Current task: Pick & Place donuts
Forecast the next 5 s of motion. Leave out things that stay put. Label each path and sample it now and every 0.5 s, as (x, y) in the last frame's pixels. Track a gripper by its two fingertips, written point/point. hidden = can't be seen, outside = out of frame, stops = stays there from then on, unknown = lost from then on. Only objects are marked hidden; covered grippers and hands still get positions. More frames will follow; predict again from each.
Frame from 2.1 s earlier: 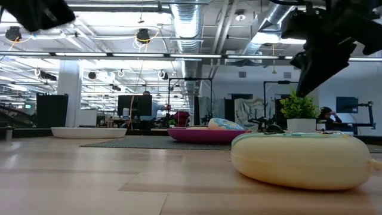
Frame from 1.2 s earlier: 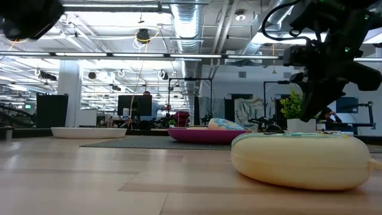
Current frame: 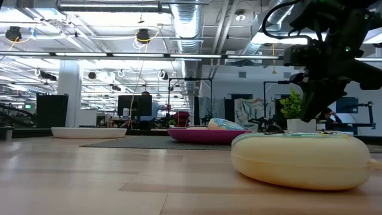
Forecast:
small white donut: hidden hidden hidden hidden hidden hidden hidden hidden hidden (118, 117) (111, 128)
robot's left gripper: outside outside outside outside outside outside outside (22, 143)/(38, 147) (125, 115)/(136, 115) (115, 117)/(124, 118) (108, 133)/(116, 135)
robot's right gripper: (303, 121)/(303, 121) (302, 120)/(302, 120) (302, 120)/(302, 120) (302, 120)/(302, 120) (302, 120)/(302, 120) (302, 120)/(302, 120) (295, 117)/(295, 117) (284, 111)/(284, 111) (267, 99)/(267, 99) (261, 102)/(261, 102) (254, 98)/(254, 98)

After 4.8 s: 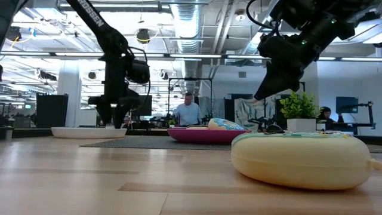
robot's left gripper: (108, 130)/(116, 131) (109, 132)/(117, 135) (108, 133)/(117, 135) (108, 133)/(116, 135) (104, 132)/(118, 135) (107, 114)/(121, 116) (124, 71)/(140, 70) (124, 65)/(144, 55) (112, 77)/(122, 70) (79, 69)/(63, 53) (53, 76)/(9, 57)
robot's right gripper: (255, 98)/(255, 98) (254, 99)/(254, 99) (254, 99)/(254, 99) (254, 99)/(254, 99) (254, 99)/(254, 99) (254, 99)/(254, 99) (254, 99)/(254, 99) (251, 95)/(251, 95) (257, 70)/(257, 70) (320, 52)/(320, 52) outside

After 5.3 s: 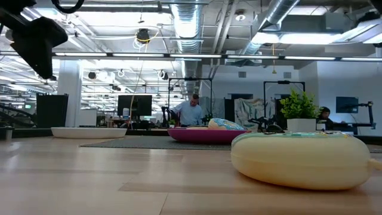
small donut with purple icing: hidden hidden hidden hidden hidden hidden hidden (128, 53) (126, 86) (123, 119) (122, 139)
robot's left gripper: (49, 77)/outside (57, 80)/outside (61, 77)/(7, 54) (62, 77)/(8, 52) (58, 77)/(3, 52) (53, 54)/(1, 17) (49, 36)/outside (32, 37)/outside (25, 33)/outside stops
robot's right gripper: outside outside outside outside outside outside (238, 27)/(252, 49) (116, 57)/(129, 68) (119, 110)/(134, 115) (123, 120)/(147, 125) (138, 94)/(160, 102)

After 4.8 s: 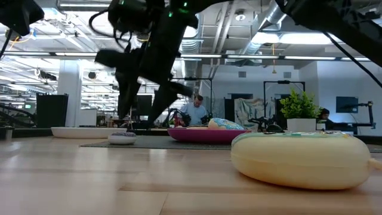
robot's left gripper: (25, 32)/outside (33, 32)/outside (41, 32)/outside (52, 33)/outside (59, 35)/(35, 4) stops
robot's right gripper: (125, 116)/(149, 122) (190, 65)/(206, 72) (280, 60)/(284, 64) (374, 100)/(378, 100) outside outside outside outside outside outside outside

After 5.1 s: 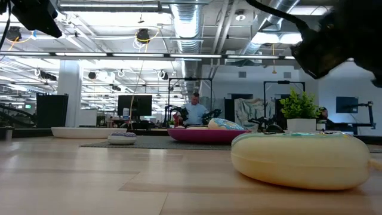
small cream donut with sprinkles: hidden (235, 82) (201, 103) (168, 124) (141, 141) stops
robot's left gripper: (61, 35)/(37, 5) (61, 35)/(36, 5) (56, 35)/(26, 1) (55, 35)/(27, 1) (55, 36)/(28, 1) (56, 32)/outside outside (94, 14)/outside (97, 45)/(94, 14) (56, 60)/(32, 36) (37, 32)/outside
robot's right gripper: outside (231, 80)/(244, 96) (128, 96)/(143, 107) (139, 129)/(154, 134) (134, 128)/(156, 135) (152, 83)/(168, 92) (225, 77)/(224, 83) (311, 100)/(314, 110) (288, 86)/(272, 98) (257, 80)/(237, 92) (282, 119)/(260, 125)

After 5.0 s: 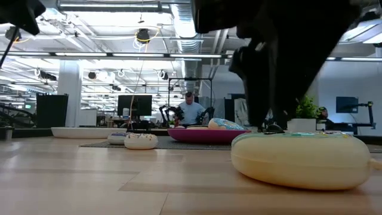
large donut with green icing: (301, 161) (255, 115) (209, 69) (184, 59) (190, 102) (192, 114) (190, 122) stops
robot's left gripper: (37, 32)/outside (38, 29)/outside (36, 29)/outside (38, 28)/outside (56, 29)/(32, 0) (56, 29)/outside (53, 30)/outside (50, 30)/outside (49, 29)/outside (57, 25)/outside (78, 28)/(64, 3)
robot's right gripper: (282, 119)/(260, 125) (293, 174)/(273, 164) (250, 117)/(249, 120) (182, 63)/(187, 67) (193, 115)/(197, 117) (193, 116)/(200, 118) (192, 115)/(201, 118) (194, 112)/(202, 114) (205, 73)/(206, 74) (274, 84)/(274, 84) (297, 72)/(297, 72)

